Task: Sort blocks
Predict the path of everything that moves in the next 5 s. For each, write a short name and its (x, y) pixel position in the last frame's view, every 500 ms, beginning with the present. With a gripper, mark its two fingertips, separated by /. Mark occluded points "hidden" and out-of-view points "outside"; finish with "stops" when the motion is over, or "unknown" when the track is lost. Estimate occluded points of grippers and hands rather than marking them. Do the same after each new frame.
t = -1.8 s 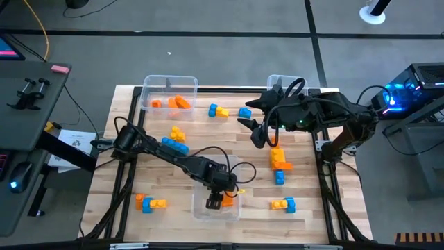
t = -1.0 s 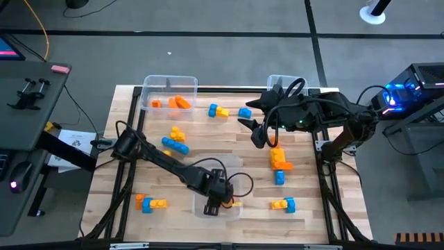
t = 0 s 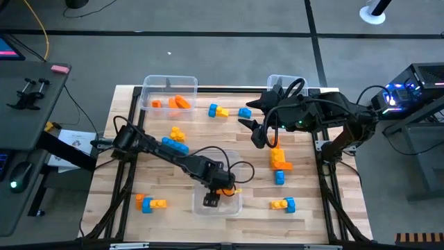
orange block: (225, 191) (225, 192) (225, 188) (204, 144) (177, 88) (178, 99) stops
robot's left gripper: (220, 183)/(218, 196) (220, 182)/(218, 197) (219, 188)/(218, 193) (197, 128)/(198, 135) (169, 89)/(175, 94) (182, 94)/(188, 100) (200, 108)/(195, 119) (206, 108)/(199, 117) (207, 104)/(200, 114) (204, 109)/(194, 120) (172, 101)/(160, 115)
robot's right gripper: (239, 120)/(247, 106) (240, 120)/(247, 106) (240, 120)/(247, 106) (240, 120)/(247, 106) (238, 119)/(246, 106) (244, 125)/(253, 114) (277, 172)/(285, 161) (290, 166)/(292, 157) (285, 170)/(287, 160) (280, 174)/(282, 165) (280, 174)/(281, 169)

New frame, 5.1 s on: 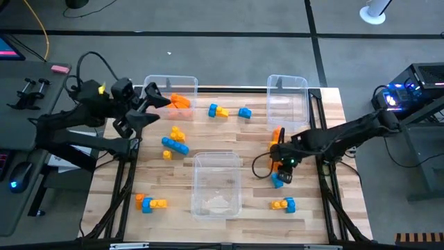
long orange block: (279, 165) (241, 143) (204, 121) (173, 103) stops
robot's left gripper: (171, 102)/(161, 116) (177, 99)/(168, 111) (163, 97)/(147, 111) (165, 98)/(149, 111) (171, 102)/(157, 116) (171, 104)/(157, 118) (170, 103)/(156, 117) (170, 102)/(156, 116) stops
robot's right gripper: (278, 173)/(280, 168) (224, 120)/(226, 114) (185, 95)/(189, 91) (174, 92)/(182, 85) (219, 117)/(224, 104) (248, 131)/(257, 118) (273, 137)/(287, 138) (271, 133)/(284, 135) (270, 131)/(282, 132) (272, 133)/(279, 134) (273, 136)/(278, 136)

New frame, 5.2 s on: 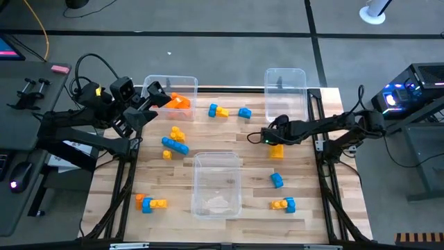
square yellow block: (276, 151) (276, 155) (275, 158) (275, 158) (275, 158) (275, 158) (276, 158) (279, 162) (282, 165) stops
robot's right gripper: (273, 136)/(278, 136) (272, 139)/(277, 139) (268, 144)/(269, 144) (263, 149)/(264, 149) (254, 143)/(261, 143) (258, 140)/(258, 140) (258, 142)/(258, 142) (266, 148)/(266, 148) (272, 156)/(272, 156) (269, 151)/(271, 151) (267, 148)/(278, 151)

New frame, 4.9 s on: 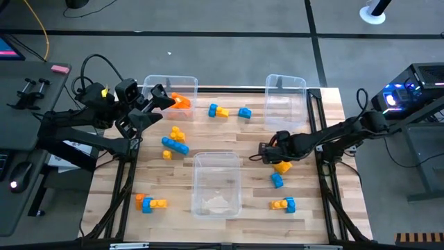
small orange block: hidden hidden hidden (232, 126) (207, 108) (183, 90) (185, 93) (186, 95) stops
robot's left gripper: (175, 102)/(163, 115) (176, 103)/(163, 116) (176, 103)/(163, 116) (176, 103)/(164, 116) (171, 100)/(157, 112) (172, 100)/(158, 112) (173, 101)/(159, 112) (185, 109)/(174, 120) (200, 114)/(192, 125) (178, 146)/(178, 157) (177, 141)/(172, 153)
robot's right gripper: (267, 151)/(277, 153) (266, 152)/(277, 155) (269, 154)/(274, 154) (229, 124)/(234, 122) (196, 105)/(199, 104) (179, 98)/(185, 98) (190, 78)/(200, 74) (237, 129)/(244, 116) (267, 160)/(276, 150) (258, 160)/(266, 149) (253, 163)/(260, 151)

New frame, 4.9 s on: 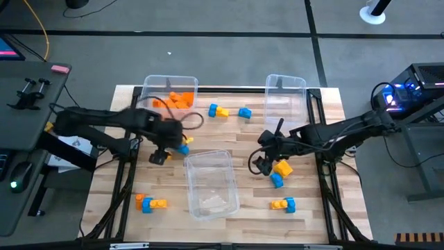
long blue block: (175, 146) (175, 146) (175, 146) (175, 146) (177, 142) (190, 113) (203, 161) (211, 185) (214, 199) stops
robot's left gripper: (175, 141)/(171, 154) (184, 141)/(179, 152) (180, 140)/(176, 151) (179, 143)/(175, 154) (179, 147)/(178, 151) (194, 114)/(195, 118) (208, 164)/(206, 169) (212, 159)/(209, 170) (204, 125)/(204, 137) (206, 120)/(206, 132) (206, 120)/(206, 132)
robot's right gripper: (253, 163)/(260, 151) (253, 163)/(260, 152) (253, 162)/(260, 151) (253, 161)/(260, 150) (252, 160)/(260, 149) (254, 155)/(261, 143) (255, 148)/(262, 136) (255, 149)/(261, 137) (272, 187)/(283, 179) (272, 187)/(285, 181) (268, 188)/(279, 182)

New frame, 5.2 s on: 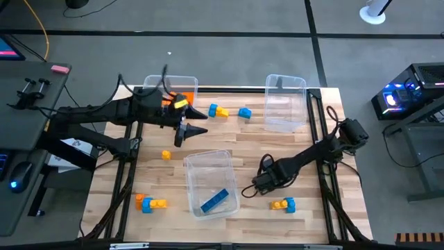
small blue block: hidden hidden (219, 155) (212, 168) (206, 182) (203, 190) stops
small blue block: (245, 113) (245, 113) (245, 113) (245, 113) (245, 113) (249, 113) (253, 113) (254, 112) (250, 116) (241, 122) (233, 129)
robot's left gripper: (207, 118)/(207, 130) (199, 101)/(196, 114) (200, 103)/(197, 115) (200, 104)/(198, 116) (211, 118)/(210, 128) (213, 123)/(213, 133) (214, 121)/(213, 131) (213, 121)/(213, 132) (214, 121)/(213, 132) (214, 111)/(213, 124) (206, 89)/(212, 97)
robot's right gripper: (271, 185)/(278, 182) (238, 157)/(242, 153) (218, 159)/(220, 152) (227, 135)/(232, 126) (236, 99)/(242, 94) (242, 111)/(245, 105) (244, 112)/(247, 105) (252, 116)/(253, 109) (255, 120)/(255, 113) (239, 101)/(241, 97) (234, 107)/(236, 102)

